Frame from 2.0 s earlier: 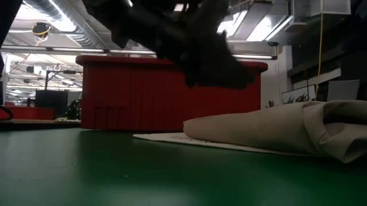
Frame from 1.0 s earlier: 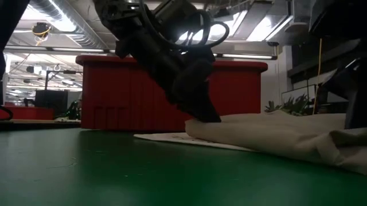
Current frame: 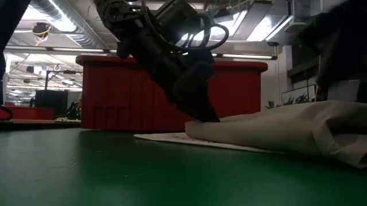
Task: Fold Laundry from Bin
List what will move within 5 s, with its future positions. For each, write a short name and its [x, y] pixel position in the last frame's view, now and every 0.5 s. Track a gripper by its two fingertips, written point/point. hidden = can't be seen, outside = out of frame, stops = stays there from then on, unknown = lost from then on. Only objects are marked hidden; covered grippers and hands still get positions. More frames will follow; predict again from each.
left gripper: [216, 125]/[220, 122] [216, 125]/[220, 122] [213, 85]/[220, 81] [203, 56]/[209, 48] [190, 36]/[196, 26] outside outside outside [148, 6]/[153, 2] [150, 9]/[154, 4] [151, 14]/[156, 6]
right gripper: [318, 101]/[298, 38] [344, 110]/[317, 105] [344, 14]/[322, 3] [341, 84]/[317, 80] [343, 106]/[322, 87] [297, 78]/[290, 58] [231, 48]/[233, 40] [196, 40]/[203, 40] [207, 61]/[214, 61] [212, 74]/[222, 74] [212, 85]/[224, 85]

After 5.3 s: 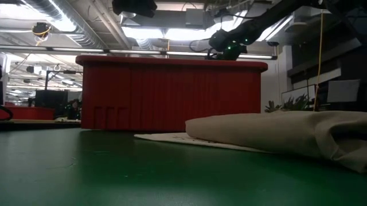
light blue jeans: hidden hidden hidden hidden hidden hidden [201, 60] [216, 39] [234, 30] stops
left gripper: [153, 17]/[157, 7] [153, 17]/[157, 7] [153, 17]/[157, 7] [153, 17]/[157, 7] [153, 17]/[157, 7] [153, 17]/[157, 8] [153, 17]/[157, 8] [154, 22]/[158, 13] [159, 21]/[164, 14] [171, 9]/[174, 3] [193, 25]/[188, 17]
right gripper: [212, 92]/[225, 92] [213, 101]/[227, 101] [215, 108]/[225, 108] [217, 108]/[222, 108] [216, 90]/[219, 90] [210, 62]/[214, 62] [205, 22]/[209, 22] outside outside outside outside

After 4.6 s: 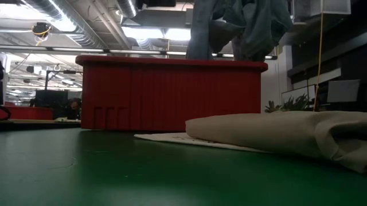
light blue jeans: [236, 29] [236, 29] [229, 27] [221, 24] [212, 22] [207, 34] [203, 44] [202, 46] [202, 47] stops
left gripper: [174, 6]/[176, 1] [198, 30]/[191, 21] outside outside outside outside [136, 6]/[139, 3] [134, 12]/[137, 8] [132, 15]/[136, 11] stops
right gripper: outside outside outside outside outside outside [221, 21]/[225, 22] [221, 28]/[225, 29] [221, 31]/[227, 32] [219, 31]/[230, 32] [231, 26]/[242, 25]

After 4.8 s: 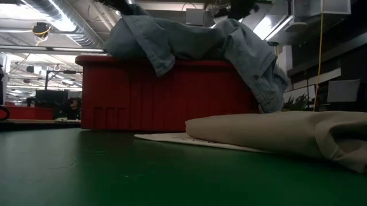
light blue jeans: [202, 49] [202, 49] [202, 49] [202, 49] [202, 49] [201, 49] [201, 49] [201, 49] [206, 43] [221, 39] [227, 38]
left gripper: [132, 15]/[136, 11] [132, 15]/[136, 11] [132, 15]/[136, 11] [132, 15]/[136, 11] [132, 15]/[136, 11] [132, 15]/[136, 11] [132, 15]/[136, 11] [133, 14]/[137, 10] [135, 5]/[139, 1] [158, 16]/[161, 10] [173, 26]/[170, 22]
right gripper: [222, 27]/[235, 27] [243, 25]/[253, 21] [263, 22]/[272, 16] [278, 30]/[279, 21] [274, 39]/[274, 31] [258, 47]/[262, 42] [243, 55]/[251, 54] [244, 50]/[249, 50] [249, 17]/[253, 18] outside outside

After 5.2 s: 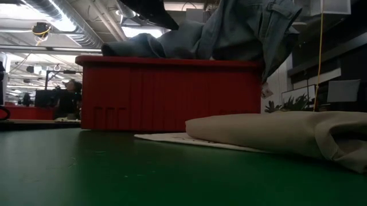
left gripper: [178, 29]/[171, 28] [171, 42]/[160, 38] [171, 30]/[168, 25] [175, 22]/[180, 16] [196, 31]/[200, 22] [207, 50]/[202, 22] [208, 44]/[204, 14] [208, 37]/[206, 7] [209, 51]/[208, 21] [211, 58]/[209, 30] [211, 54]/[209, 29]

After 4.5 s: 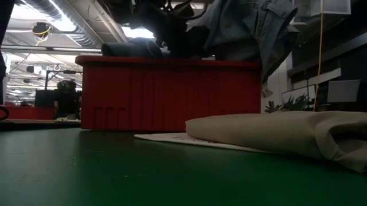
light blue jeans: [226, 37] [226, 36] [226, 36] [225, 36] [224, 35] [222, 30] [222, 31] [225, 37] [225, 45] [222, 54] [218, 62]
flat white printed cloth: [225, 142] [225, 142] [225, 142] [225, 142] [225, 142] [225, 142] [222, 143] [218, 145] [215, 146] stops
left gripper: [211, 58]/[209, 30] [211, 54]/[209, 29] [210, 50]/[209, 27] [210, 46]/[209, 26] [206, 31]/[207, 23] outside outside outside [104, 26]/[109, 22] [92, 42]/[98, 36] [82, 46]/[89, 39]
right gripper: outside outside outside outside outside outside outside outside outside [362, 32]/[351, 27] [358, 34]/[327, 41]

